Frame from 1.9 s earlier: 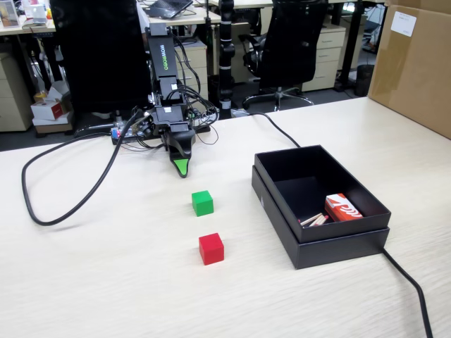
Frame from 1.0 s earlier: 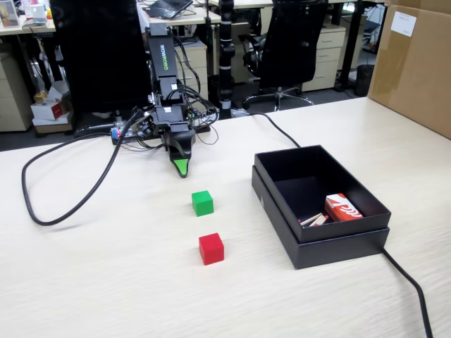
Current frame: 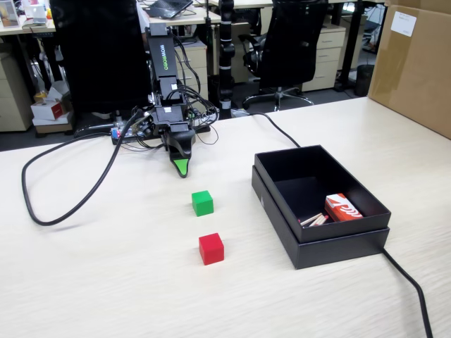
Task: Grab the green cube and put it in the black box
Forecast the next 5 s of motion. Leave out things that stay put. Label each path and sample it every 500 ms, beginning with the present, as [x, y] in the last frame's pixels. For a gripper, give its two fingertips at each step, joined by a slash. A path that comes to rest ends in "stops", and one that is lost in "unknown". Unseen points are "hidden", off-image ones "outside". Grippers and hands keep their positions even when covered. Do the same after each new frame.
green cube: [202, 204] [202, 204] [202, 204] [202, 204] [202, 204] [202, 204] [202, 204] [202, 204] [202, 204] [202, 201] [231, 152]
black robot gripper: [183, 176]/[187, 157] [183, 176]/[187, 157] [183, 176]/[187, 157] [183, 176]/[187, 157] [183, 176]/[187, 157] [184, 174]/[188, 158] [187, 167]/[191, 163] [191, 173]/[197, 180] [197, 192]/[203, 206] [198, 199]/[203, 213] [228, 156]/[236, 163]

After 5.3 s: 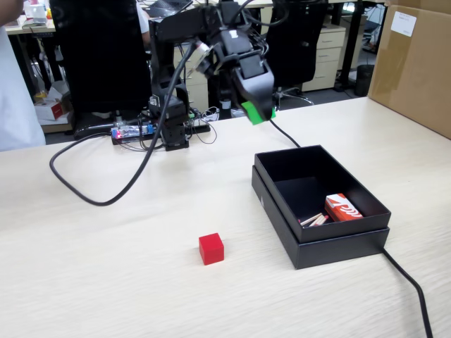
green cube: [258, 110] [273, 135] [280, 167] [285, 188] stops
black robot gripper: [254, 118]/[267, 119] [269, 141]/[284, 143] [277, 170]/[292, 175] [278, 168]/[298, 167] [232, 134]/[249, 121] [188, 148]/[196, 140] [183, 169]/[187, 159] [184, 177]/[187, 158] stops

